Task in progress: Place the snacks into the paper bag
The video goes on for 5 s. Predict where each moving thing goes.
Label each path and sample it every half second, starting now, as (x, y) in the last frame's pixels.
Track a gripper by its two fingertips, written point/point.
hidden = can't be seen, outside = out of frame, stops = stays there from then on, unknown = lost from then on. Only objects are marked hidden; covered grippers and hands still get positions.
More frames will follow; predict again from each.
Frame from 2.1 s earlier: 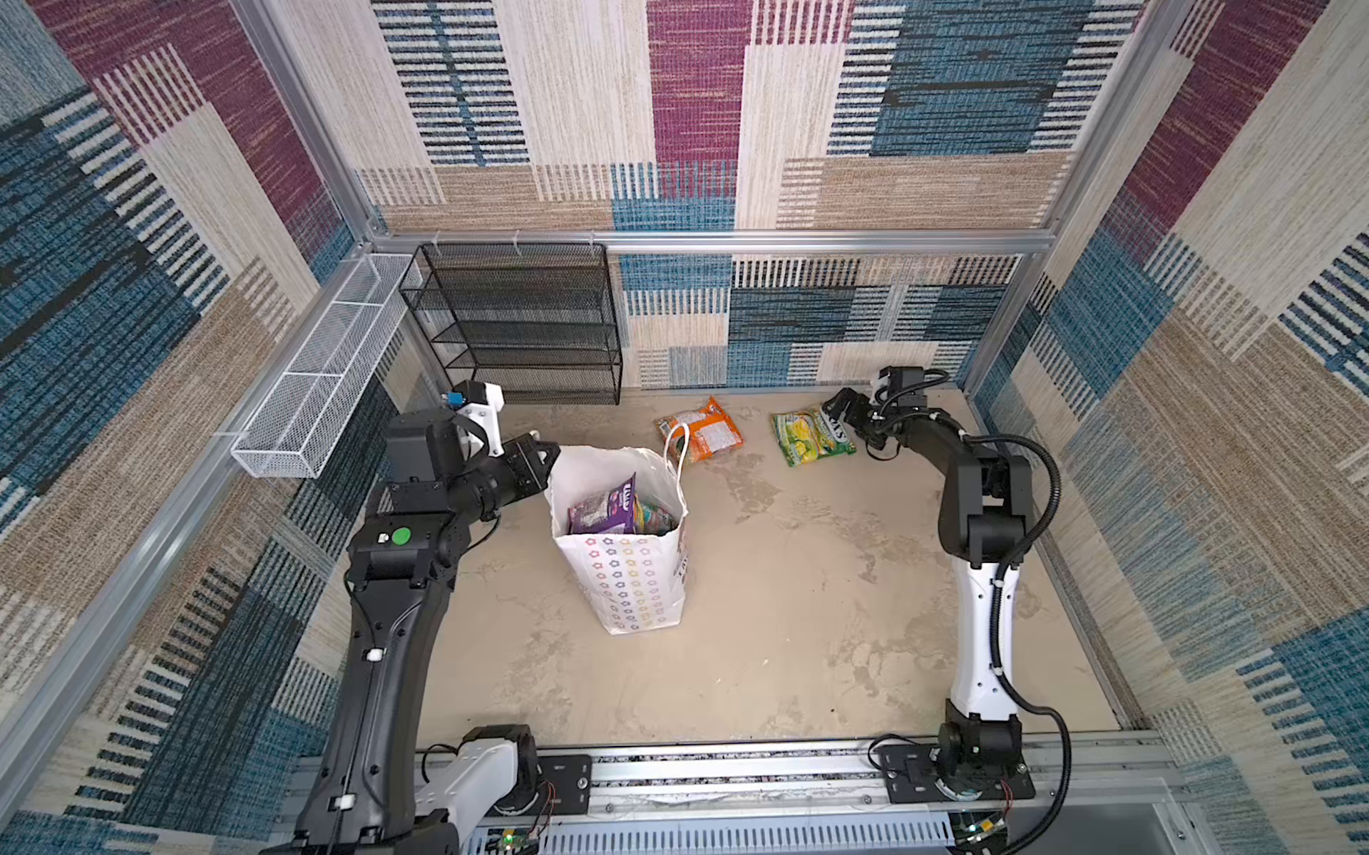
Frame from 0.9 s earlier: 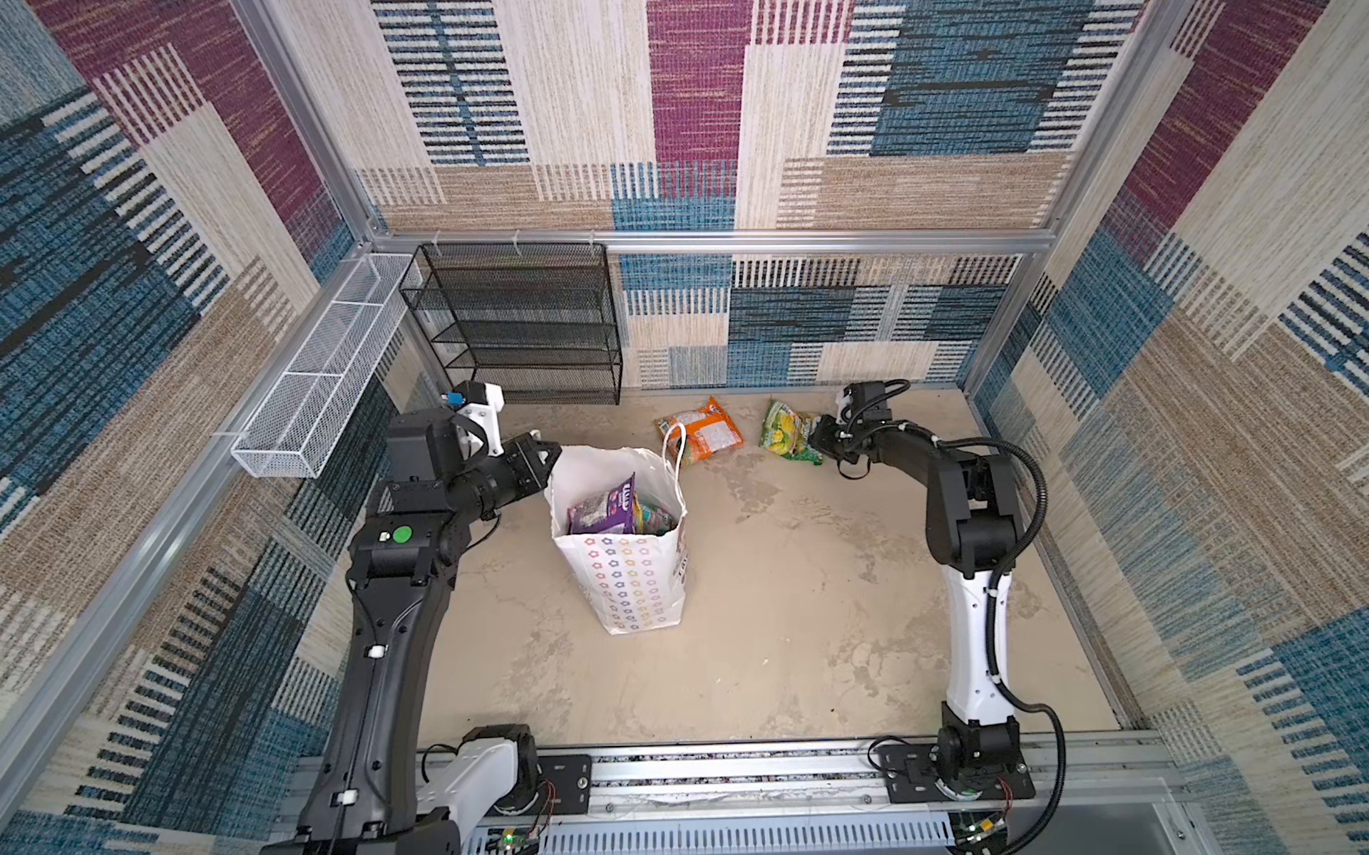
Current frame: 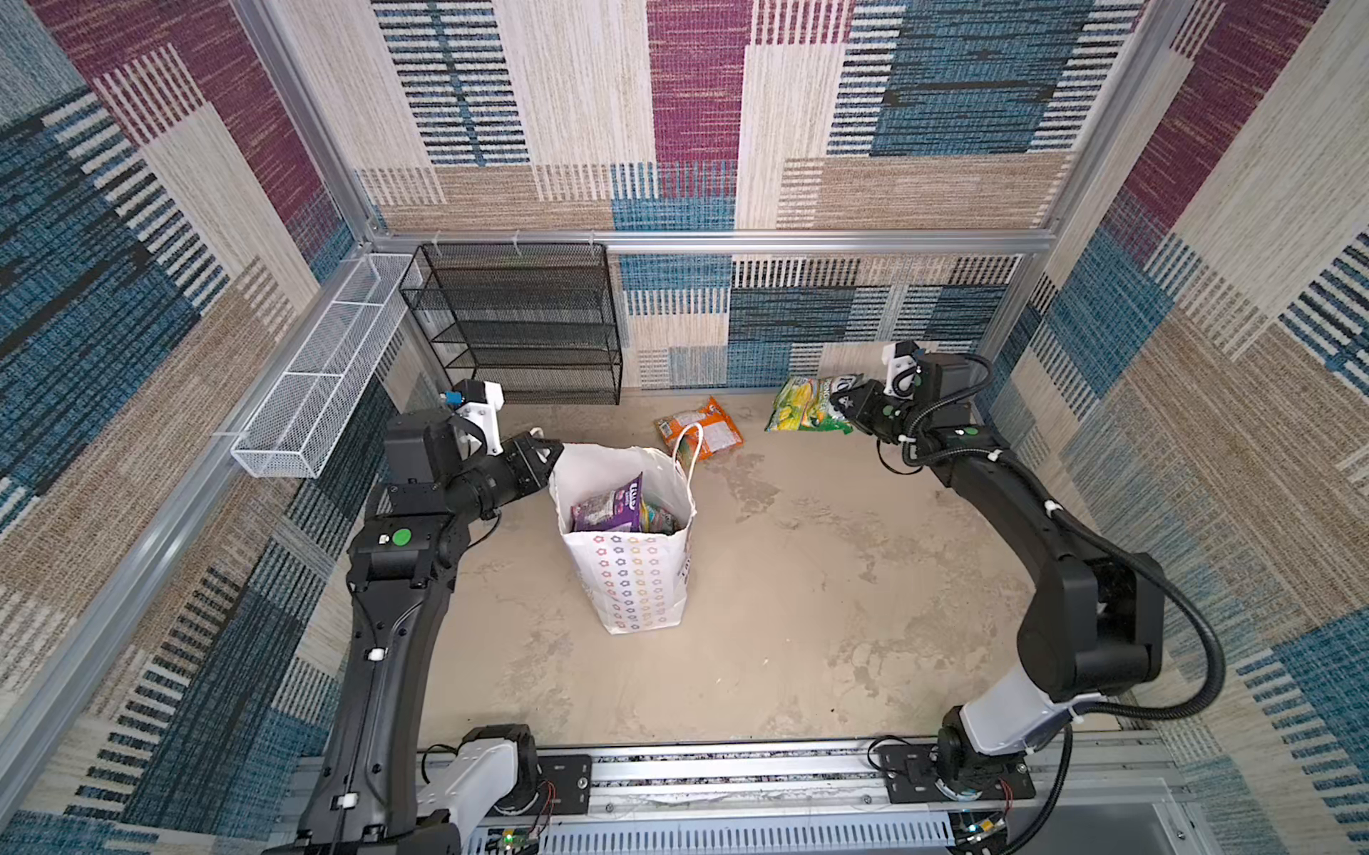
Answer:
green and yellow snack packet: (811, 406) (817, 370) (691, 389) (637, 445) (633, 475) (628, 484) (622, 494) (618, 503) stops
robot's right gripper: (833, 395)/(836, 397) (841, 369)/(844, 370) (716, 387)/(719, 386) (653, 436)/(657, 434) (641, 464)/(645, 462) (616, 493)/(620, 491) (605, 499)/(609, 497) (623, 501)/(638, 494) (606, 478)/(621, 471) (622, 489)/(637, 483) (584, 455)/(619, 439)

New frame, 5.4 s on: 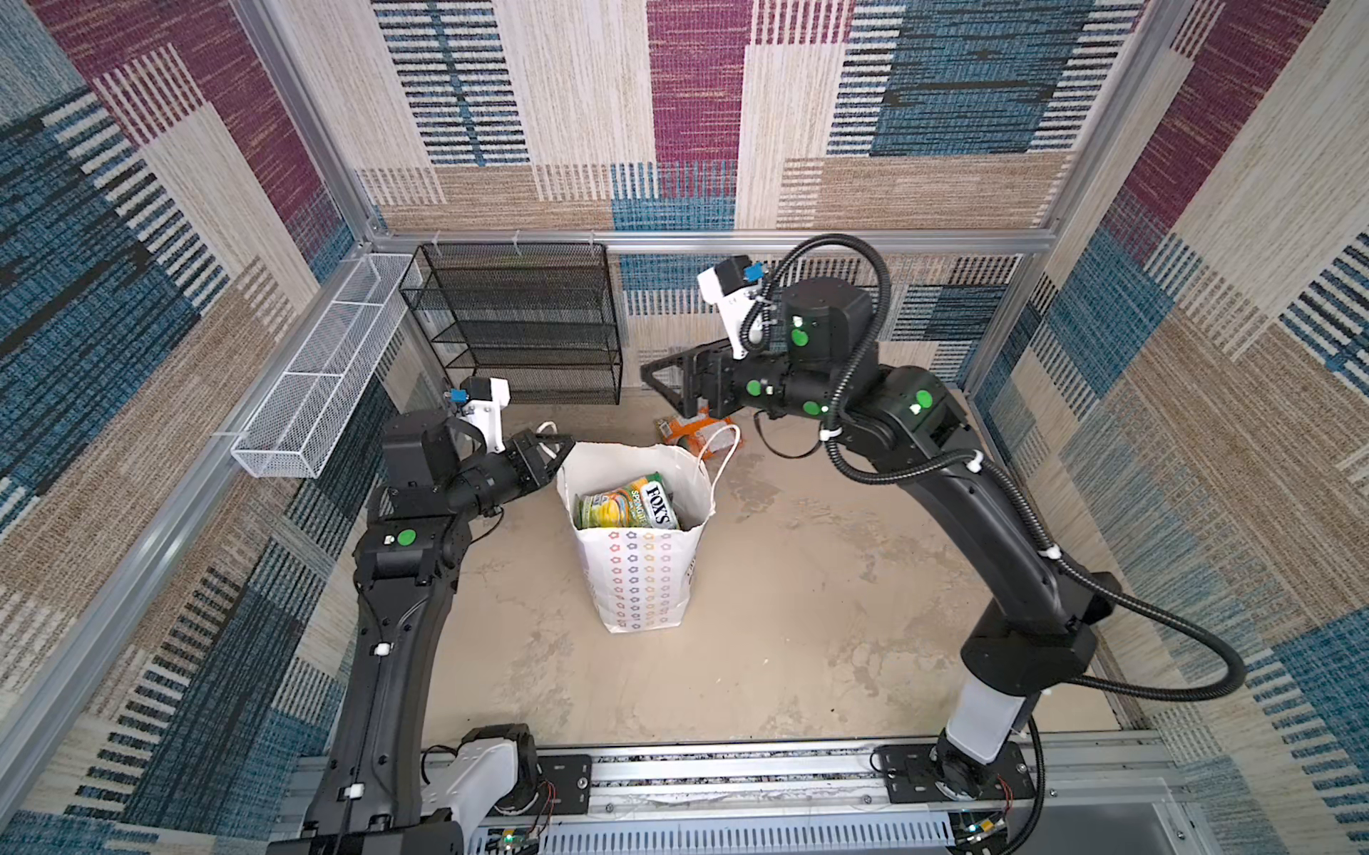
orange snack packet: (702, 432) (702, 432) (702, 432) (702, 432) (698, 431) (702, 431) (735, 437) (764, 423) (739, 403) (638, 449) (582, 465)
robot's right gripper: (646, 370)/(691, 356) (780, 369)/(819, 382) (759, 405)/(788, 420) (737, 420)/(760, 430) (726, 434)/(738, 440) (726, 449)/(727, 449) (741, 425)/(742, 426) (775, 413)/(776, 413) (777, 366)/(778, 365) (642, 430)/(643, 429) (584, 434)/(585, 433)

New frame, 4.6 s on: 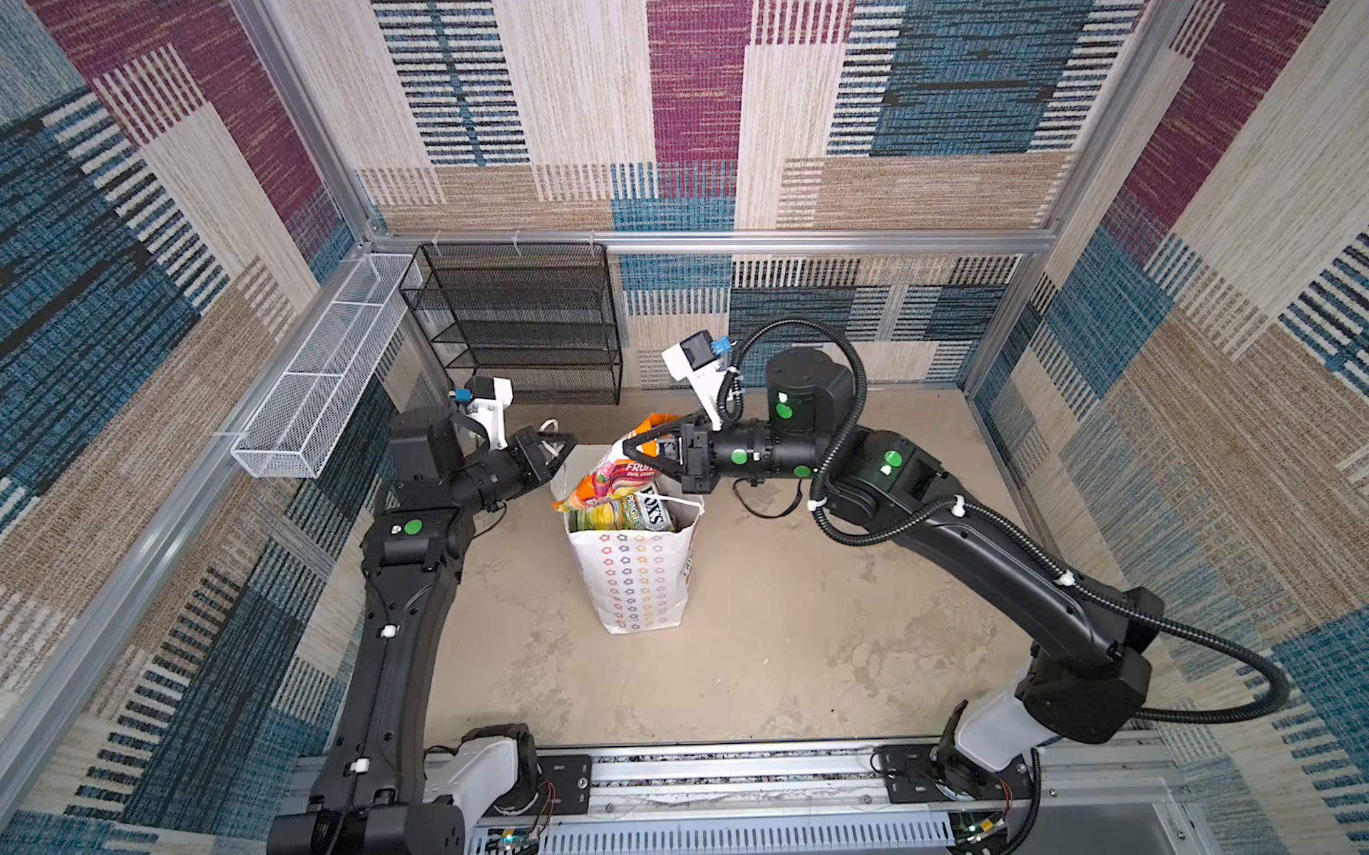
orange snack packet: (616, 468) (573, 464) (603, 481) (615, 492) (627, 502) (616, 507) (616, 507) (618, 509) (624, 512) (628, 507) (630, 502)
robot's right gripper: (624, 447)/(625, 446) (582, 436)/(583, 435) (600, 459)/(602, 458) (624, 469)/(626, 469) (640, 482)/(641, 481) (595, 487)/(599, 484) (579, 473)/(605, 459) (596, 481)/(619, 469) (597, 515)/(616, 505) (612, 414)/(657, 391) (691, 444)/(734, 432)

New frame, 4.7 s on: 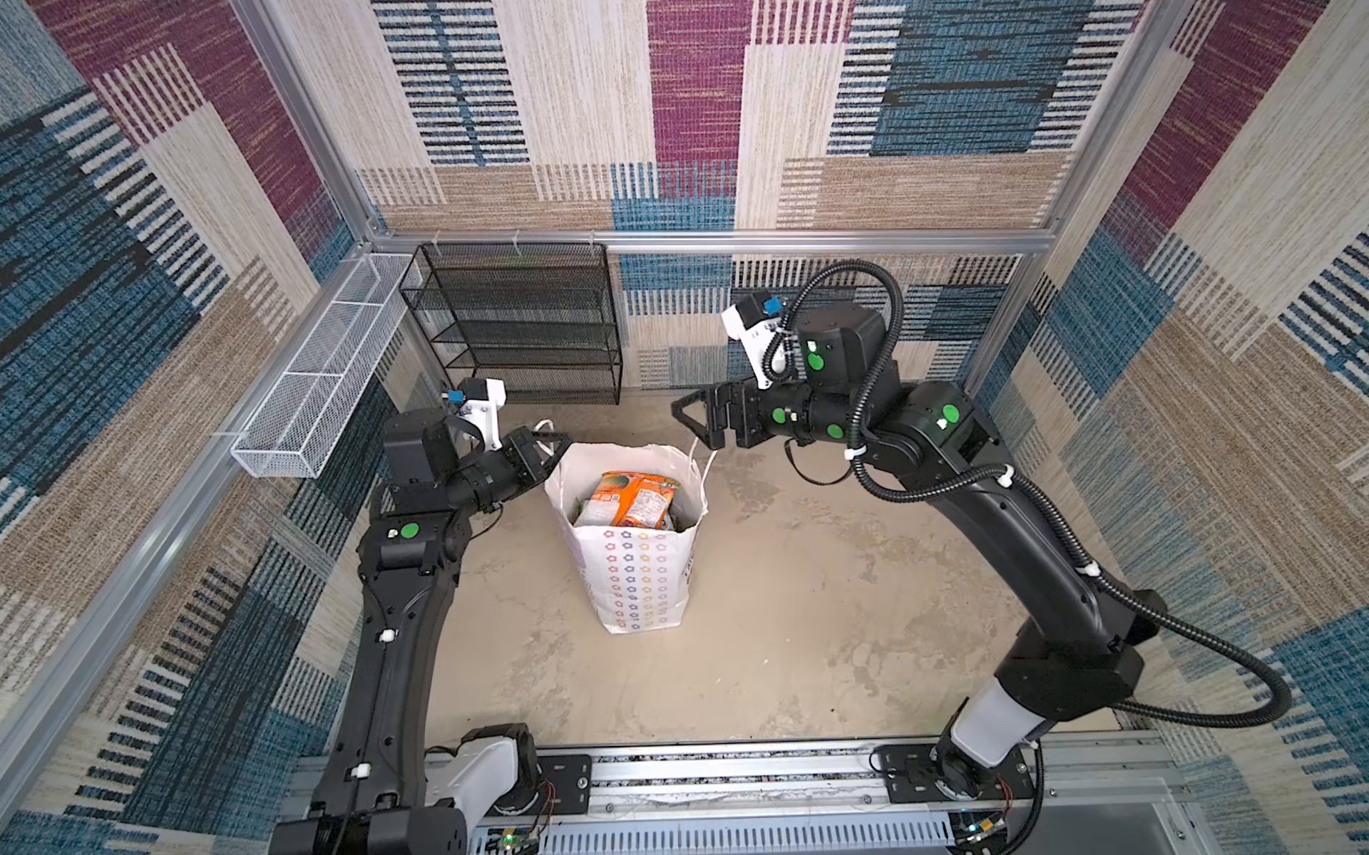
green and yellow snack packet: hidden hidden (689, 457) (684, 471) (678, 488) (673, 505) stops
orange snack packet: (629, 502) (631, 502) (694, 461) (698, 464) (683, 481) (668, 497) stops
white patterned paper bag: (629, 534) (631, 534) (682, 493) (689, 495) (682, 510) (675, 525) stops
robot's left gripper: (569, 438)/(570, 437) (569, 438)/(570, 437) (641, 388)/(642, 387) (673, 407)/(674, 406) (678, 436)/(679, 435) (654, 443)/(691, 430) (639, 444)/(679, 432) (622, 442)/(666, 431) (611, 453)/(659, 440) (564, 436)/(618, 424) (495, 473)/(555, 447)
robot's right gripper: (674, 411)/(725, 393) (690, 442)/(702, 439) (720, 394)/(722, 393) (762, 400)/(763, 400) (758, 439)/(759, 439) (754, 445)/(776, 439) (762, 445)/(788, 439) (769, 447)/(796, 442) (766, 458)/(794, 453) (784, 440)/(814, 430) (810, 412)/(856, 414)

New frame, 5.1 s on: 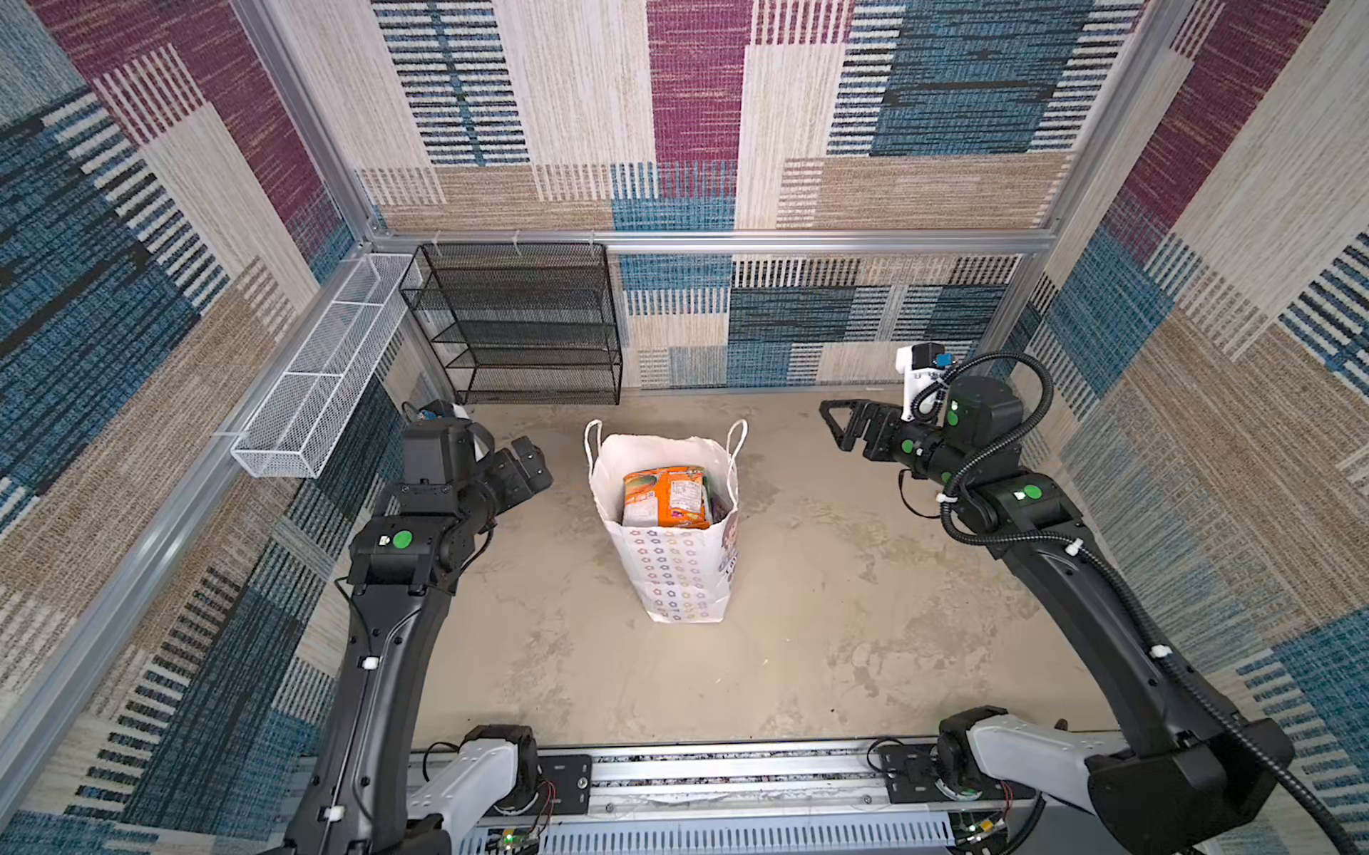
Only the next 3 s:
robot's left gripper: (483, 483)/(541, 452) (454, 551)/(505, 512) (451, 563)/(502, 529) (488, 529)/(540, 512) (492, 518)/(546, 506) stops
robot's right gripper: (821, 406)/(867, 412) (856, 439)/(896, 451) (874, 470)/(925, 474) (885, 487)/(937, 495) (886, 495)/(941, 500) (879, 500)/(933, 501) (876, 499)/(929, 495)

